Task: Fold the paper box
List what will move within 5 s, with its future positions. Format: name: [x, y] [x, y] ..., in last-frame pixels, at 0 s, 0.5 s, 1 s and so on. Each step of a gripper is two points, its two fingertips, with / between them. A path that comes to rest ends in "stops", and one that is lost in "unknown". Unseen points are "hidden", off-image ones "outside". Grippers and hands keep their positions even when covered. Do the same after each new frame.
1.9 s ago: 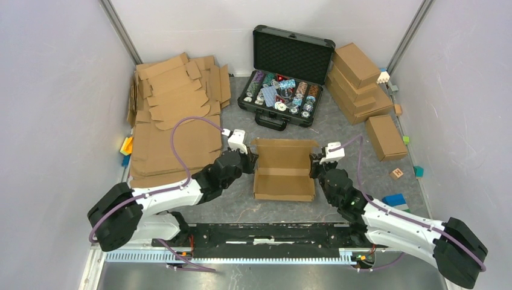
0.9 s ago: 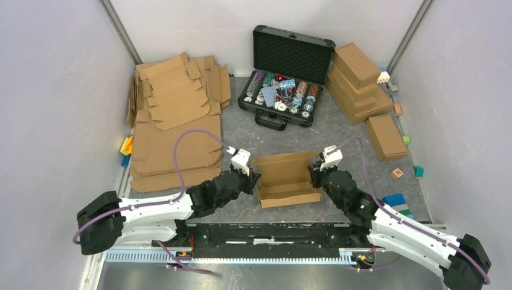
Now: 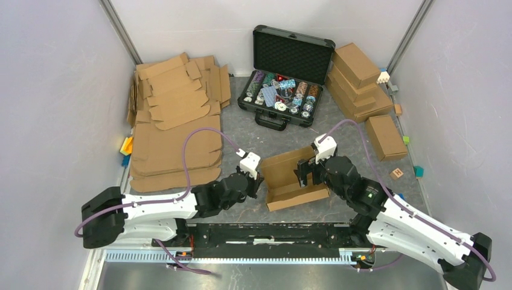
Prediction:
brown cardboard box with hinged lid: [294, 179] [295, 184] [296, 186] [296, 188] [296, 191] [297, 196] [296, 203] [293, 212] stops
robot's left gripper: [263, 177]/[263, 177] [264, 177]/[264, 177] [265, 177]/[265, 177] [265, 177]/[265, 177] [266, 178]/[266, 178] [269, 181]/[269, 181] [270, 183]/[270, 183] [264, 183]/[270, 187] [256, 196]/[259, 198] [275, 231]/[275, 231] [280, 229]/[280, 229]
robot's right gripper: [295, 169]/[315, 159] [297, 180]/[317, 171] [301, 182]/[322, 176] [309, 172]/[332, 167] [287, 174]/[302, 155] [286, 178]/[296, 159] [289, 186]/[294, 174] [292, 183]/[293, 181] stops

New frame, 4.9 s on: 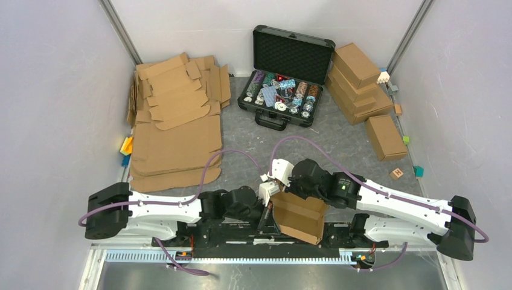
brown cardboard box with hinged lid: [297, 214] [294, 208] [295, 206] [296, 204] [292, 200] [290, 203] [291, 202] [290, 201] stops
robot's left gripper: [280, 230]/[280, 230] [274, 213]/[274, 213] [274, 210]/[274, 210] [272, 204]/[272, 204] [263, 201]/[263, 201] [253, 199]/[253, 199] [251, 183]/[259, 184] [267, 175]/[274, 176] [272, 176]/[278, 178] [271, 177]/[278, 179] [270, 180]/[274, 181]
robot's right gripper: [290, 184]/[291, 182] [290, 185]/[293, 179] [285, 195]/[292, 182] [283, 205]/[294, 187] [279, 209]/[291, 190] [277, 213]/[288, 194] [289, 196]/[307, 184] [311, 200]/[327, 202] [309, 201]/[328, 204] [310, 201]/[330, 204] [311, 205]/[320, 207]

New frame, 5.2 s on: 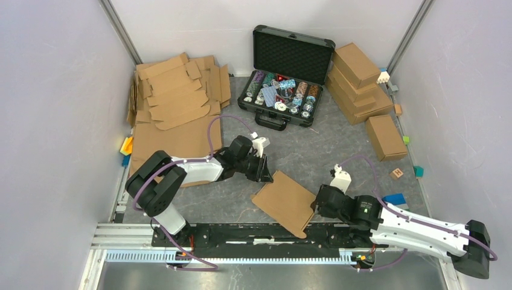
brown cardboard box with hinged lid: [286, 203] [282, 197] [280, 194] [279, 195] [279, 195] [279, 195] [279, 195] [279, 195] [284, 193] stops
robot's left gripper: [271, 180]/[273, 181] [268, 176]/[272, 178] [266, 169]/[270, 171] [267, 170]/[271, 172] [260, 159]/[272, 165] [242, 183]/[242, 183] [240, 201]/[240, 201] [250, 202]/[250, 202] [262, 199]/[262, 199] [270, 198]/[270, 198] [268, 196]/[268, 196]
robot's right gripper: [313, 205]/[319, 206] [310, 199]/[317, 199] [296, 194]/[315, 186] [291, 196]/[308, 184] [288, 200]/[303, 187] [285, 194]/[299, 179] [286, 186]/[299, 175] [285, 180]/[297, 172] [309, 167]/[309, 167] [304, 180]/[304, 180] [306, 179]/[308, 178]

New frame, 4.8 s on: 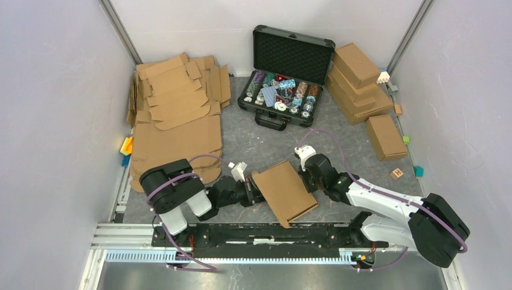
brown cardboard box with hinged lid: [285, 192] [285, 192] [285, 193] [284, 194] [284, 194] [282, 193] [283, 188] [287, 180] [287, 179] [281, 179] [281, 179]
robot's left gripper: [269, 197]/[269, 197] [264, 199]/[264, 199] [260, 200]/[260, 200] [260, 200]/[260, 200] [259, 201]/[259, 201] [259, 201]/[259, 201] [259, 200]/[259, 200] [271, 196]/[271, 196] [272, 195]/[272, 195] [269, 195]/[269, 195] [267, 195]/[267, 195]
robot's right gripper: [304, 181]/[304, 181] [302, 178]/[312, 173] [290, 193]/[304, 183] [292, 194]/[307, 183] [305, 183]/[305, 183] [304, 183]/[304, 183] [304, 179]/[304, 179] [307, 186]/[307, 186] [307, 185]/[314, 182] [302, 178]/[323, 170] [304, 177]/[325, 171]

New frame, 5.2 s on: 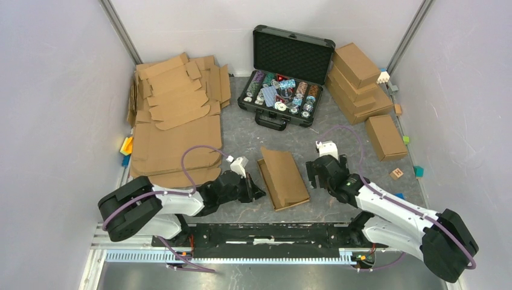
robot's left gripper: [265, 193]/[265, 193] [262, 192]/[263, 192] [259, 191]/[262, 191] [248, 189]/[257, 189] [251, 189]/[257, 188] [250, 187]/[257, 187] [246, 186]/[253, 185] [244, 186]/[250, 185] [242, 187]/[248, 185] [251, 185]/[256, 184] [275, 182]/[277, 182]
robot's right gripper: [314, 177]/[337, 172] [286, 180]/[303, 170] [290, 183]/[307, 174] [291, 183]/[309, 173] [297, 175]/[308, 169] [300, 177]/[304, 175] [306, 177]/[309, 176] [301, 175]/[306, 173] [301, 174]/[306, 172] [303, 176]/[308, 173] [300, 180]/[305, 177]

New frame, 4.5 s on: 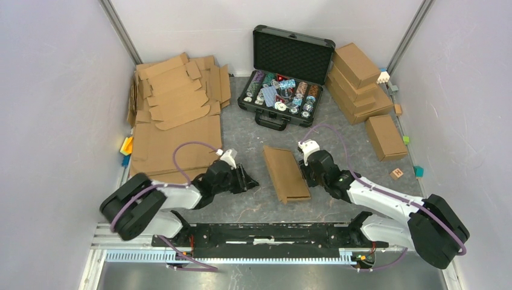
robot's left gripper: [253, 184]/[258, 183] [276, 182]/[278, 182] [277, 184]/[279, 184] [275, 187]/[278, 187] [273, 184]/[277, 185] [273, 179]/[277, 180] [276, 181]/[280, 181] [281, 179]/[284, 180] [262, 163]/[269, 165] [254, 149]/[267, 158] [261, 149]/[270, 158]
robot's right gripper: [303, 176]/[308, 173] [299, 181]/[305, 178] [293, 185]/[301, 178] [292, 188]/[301, 180] [299, 186]/[309, 178] [294, 168]/[311, 159] [280, 175]/[296, 163] [282, 184]/[296, 172] [293, 184]/[299, 178] [291, 186]/[295, 180] [289, 185]/[294, 179]

